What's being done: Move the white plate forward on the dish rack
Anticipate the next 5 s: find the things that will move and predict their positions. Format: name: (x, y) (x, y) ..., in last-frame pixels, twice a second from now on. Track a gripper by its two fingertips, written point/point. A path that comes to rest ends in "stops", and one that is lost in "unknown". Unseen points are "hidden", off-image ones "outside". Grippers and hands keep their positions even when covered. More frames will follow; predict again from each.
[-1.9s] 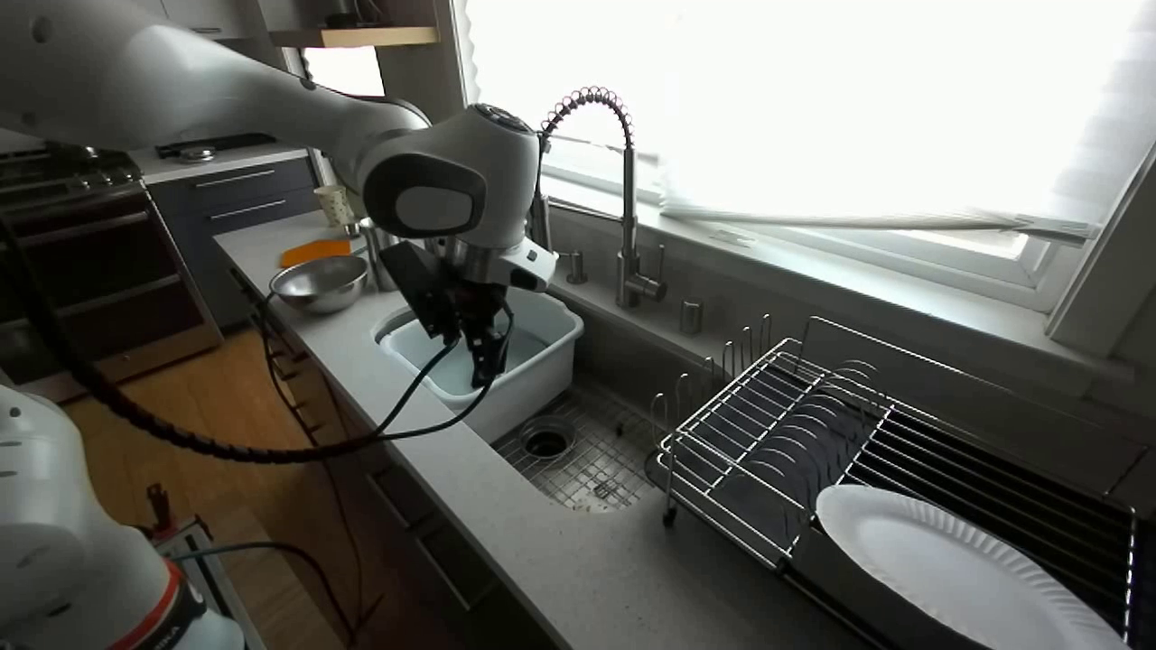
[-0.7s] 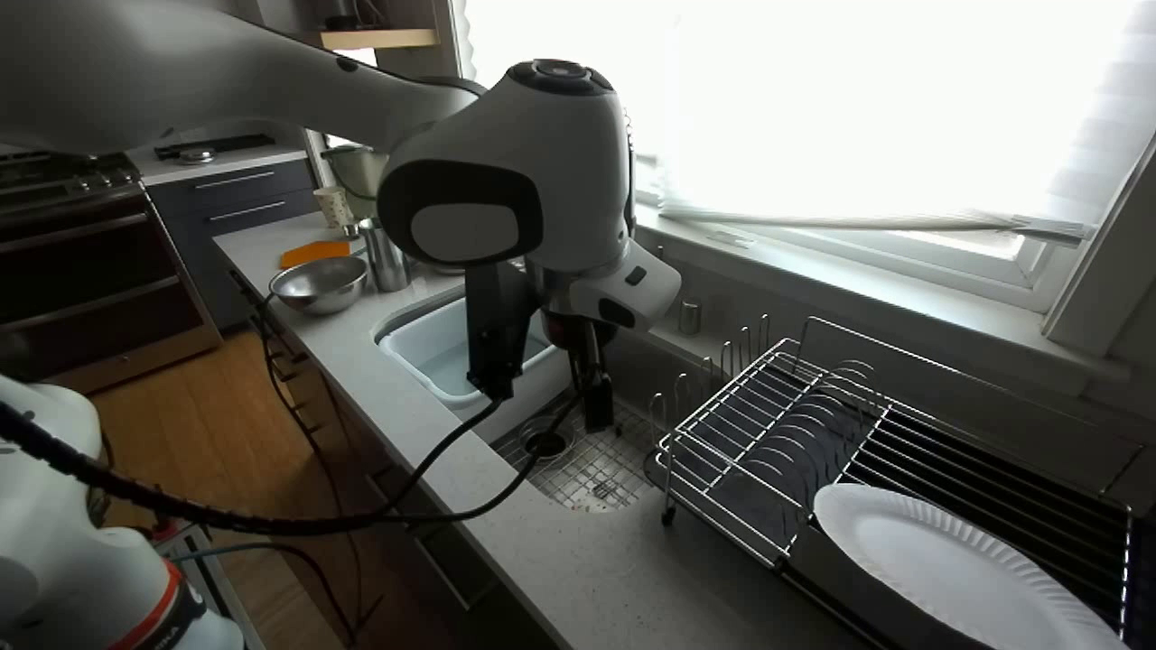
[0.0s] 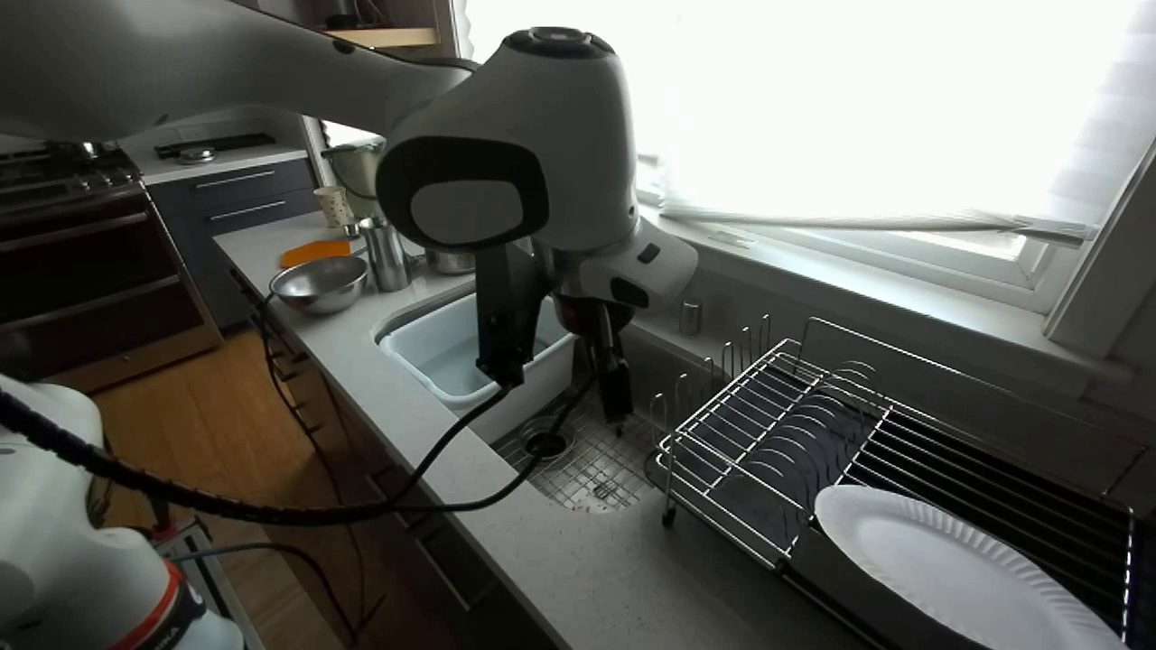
white plate: (968, 578) (968, 578) (968, 578) (968, 578) (968, 578) (991, 583) (1012, 554) (1033, 526) (1018, 441) (947, 384) (886, 352)
gripper: (614, 420)/(597, 361) (735, 455)/(714, 369) (845, 582)/(821, 461) (878, 635)/(858, 511) (886, 619)/(877, 542) (886, 597)/(885, 592) (901, 576)/(901, 574) (931, 488)/(931, 487) (911, 393)/(911, 392) (858, 331)/(858, 331) (811, 282)/(811, 281)

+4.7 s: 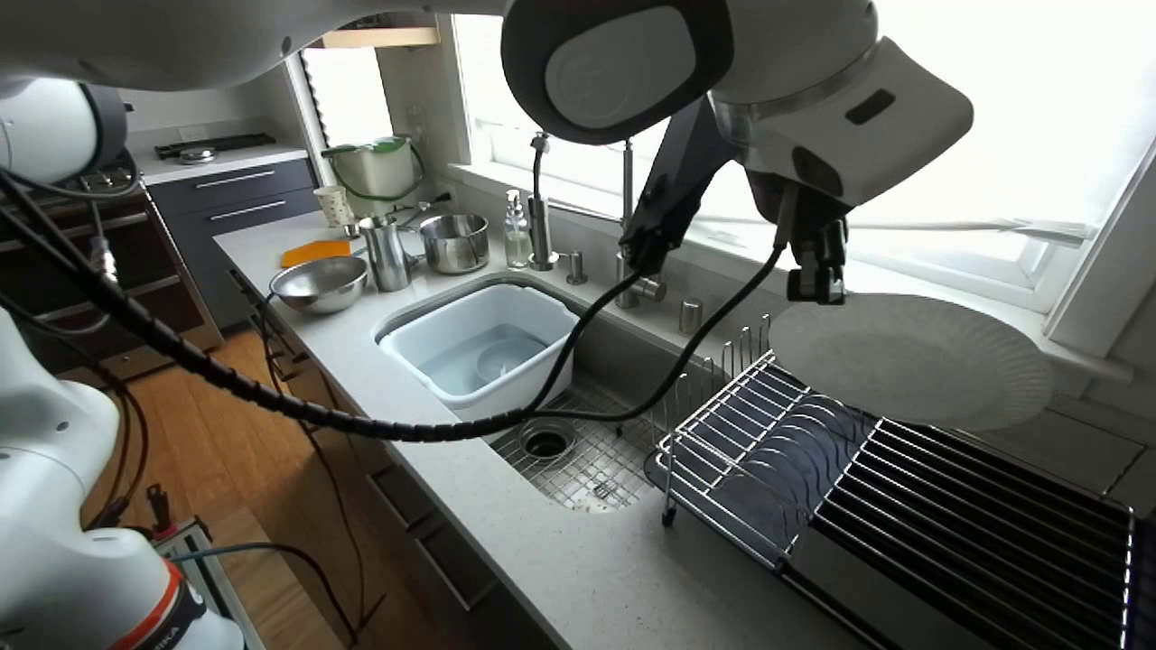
white plate: (910, 361) (865, 344) (853, 354) (853, 376) (860, 388) (900, 383) (907, 398) (933, 431) (963, 460) stops
gripper: (832, 304)/(832, 303) (801, 280)/(801, 280) (795, 286)/(795, 286) (802, 309)/(803, 308) (820, 320)/(820, 320) (843, 302)/(843, 302) (841, 316)/(841, 315) (836, 322)/(846, 295) (835, 329)/(853, 268) (881, 314)/(896, 245) (895, 325)/(918, 251)

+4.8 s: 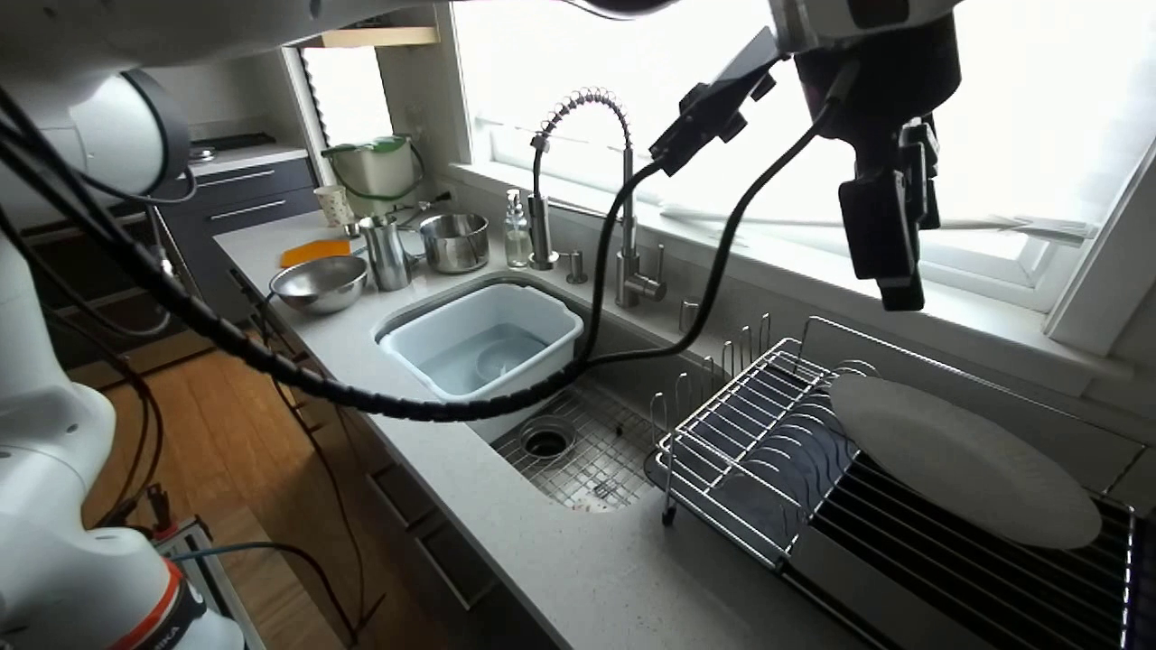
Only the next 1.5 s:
gripper: (910, 309)/(926, 236) (825, 369)/(866, 289) (785, 411)/(826, 315) (777, 414)/(814, 314)

